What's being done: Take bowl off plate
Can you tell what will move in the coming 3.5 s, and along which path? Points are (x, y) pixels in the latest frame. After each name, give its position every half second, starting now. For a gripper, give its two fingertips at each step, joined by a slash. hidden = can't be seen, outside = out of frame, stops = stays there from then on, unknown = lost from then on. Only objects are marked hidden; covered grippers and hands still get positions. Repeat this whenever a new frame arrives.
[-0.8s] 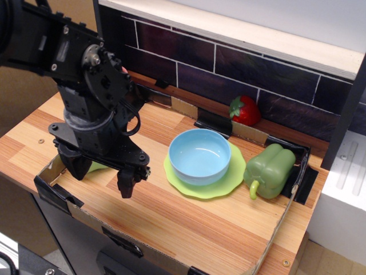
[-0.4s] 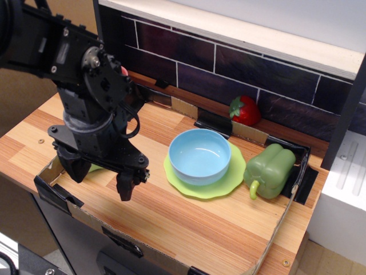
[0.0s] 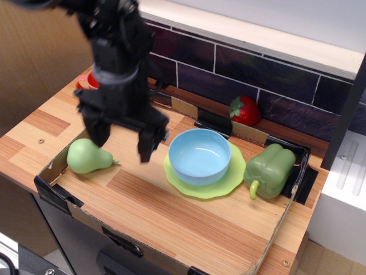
light blue bowl: (200, 157) (200, 157) (200, 157) (200, 152) (182, 139) (137, 119) (130, 119) (132, 123)
black robot gripper: (100, 146)/(145, 162) (128, 145)/(172, 160) (153, 148)/(190, 161) (163, 148)/(183, 156) (149, 137)/(157, 140) (105, 120)/(113, 122) (93, 115)/(111, 120) (89, 115)/(117, 121)

